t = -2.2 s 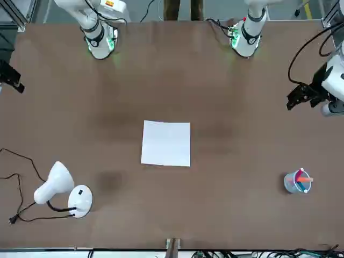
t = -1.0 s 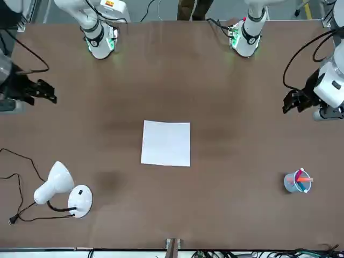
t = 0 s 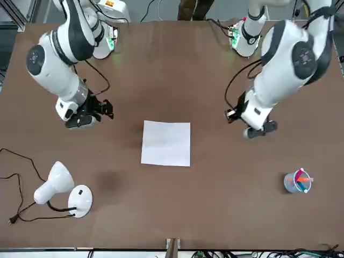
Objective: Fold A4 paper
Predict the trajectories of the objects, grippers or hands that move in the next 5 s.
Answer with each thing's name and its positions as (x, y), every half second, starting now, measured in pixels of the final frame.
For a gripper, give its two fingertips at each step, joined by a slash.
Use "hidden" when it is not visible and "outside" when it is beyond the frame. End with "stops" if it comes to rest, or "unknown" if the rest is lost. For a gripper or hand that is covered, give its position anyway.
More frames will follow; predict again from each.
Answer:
left gripper: (113, 119)/(113, 114) (120, 126)/(120, 121) (127, 131)/(127, 127) (131, 132)/(131, 126) (136, 128)/(137, 122) (140, 128)/(141, 122) (144, 128)/(144, 122) (144, 128)/(144, 123) (145, 128)/(145, 124) (145, 130)/(146, 127) (144, 133)/(144, 130)
right gripper: (229, 123)/(226, 116) (210, 137)/(208, 132) (194, 151)/(192, 146) (185, 157)/(183, 152) (183, 161)/(181, 157) stops

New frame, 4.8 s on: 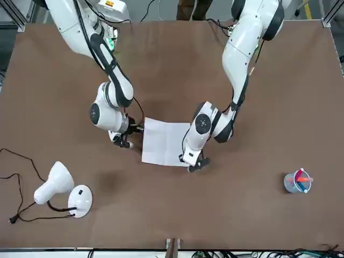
white paper sheet: (166, 143) (167, 143) (168, 142) (170, 142) (177, 144) stops
left gripper: (144, 131)/(145, 128) (145, 134)/(146, 130) (149, 134)/(150, 130) (153, 133)/(154, 129) (166, 130)/(167, 126) (169, 130)/(170, 127) (171, 129)/(171, 125) (171, 128)/(172, 125) (172, 131)/(173, 128) (173, 137)/(174, 133) (170, 142)/(170, 139)
right gripper: (182, 162)/(180, 157) (182, 162)/(180, 157) (182, 162)/(180, 157) (182, 162)/(180, 157) (182, 162)/(180, 157) (182, 163)/(180, 159) (185, 164)/(182, 160) (189, 166)/(187, 161) (195, 170)/(193, 166) (200, 177)/(198, 172) (203, 182)/(200, 176)

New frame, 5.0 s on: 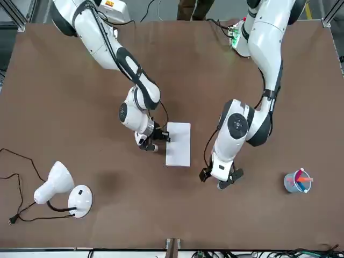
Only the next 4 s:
left gripper: (170, 142)/(170, 139) (169, 146)/(170, 143) (170, 153)/(170, 150) (170, 160)/(171, 156) (171, 157)/(172, 153) (173, 154)/(173, 150) (137, 140)/(137, 135) (91, 122)/(92, 117) (55, 109)/(55, 103)
right gripper: (203, 182)/(200, 176) (214, 189)/(211, 183) (242, 184)/(240, 178) (271, 179)/(269, 174) (284, 149)/(282, 144) (296, 119)/(294, 114) (301, 110)/(299, 105) (304, 106)/(302, 101) (307, 103)/(305, 97)

